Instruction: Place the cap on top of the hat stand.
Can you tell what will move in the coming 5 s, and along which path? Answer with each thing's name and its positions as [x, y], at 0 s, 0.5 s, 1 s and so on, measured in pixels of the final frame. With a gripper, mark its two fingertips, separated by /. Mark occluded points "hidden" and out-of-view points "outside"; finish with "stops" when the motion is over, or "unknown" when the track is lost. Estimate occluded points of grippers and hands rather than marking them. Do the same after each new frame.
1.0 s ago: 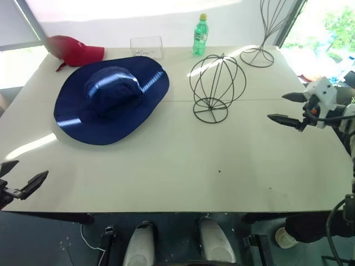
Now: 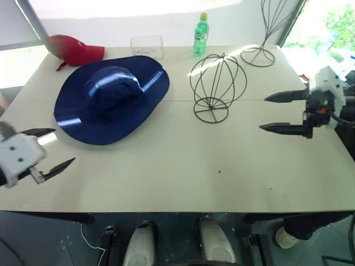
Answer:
blue wide-brimmed hat: [112, 99] [118, 97] [121, 96] [121, 94] [126, 79] [173, 31] [221, 42] [227, 87] [221, 99] stops
left gripper: [56, 130]/[75, 158] [106, 127]/[114, 151] [114, 114]/[117, 133] [112, 109]/[114, 112] [106, 84]/[108, 87] [138, 24]/[141, 27] [190, 32]/[192, 34] [191, 90]/[190, 92] [186, 109]/[185, 112] [175, 102]/[173, 113] [161, 88]/[157, 112]
right gripper: [264, 99]/[259, 126] [251, 106]/[248, 141] [255, 109]/[251, 142] [256, 104]/[250, 138] [271, 96]/[259, 128] [304, 90]/[282, 120] [340, 91]/[311, 119] [351, 95]/[319, 120] [353, 102]/[320, 127] [354, 105]/[320, 133] [354, 105]/[322, 132]

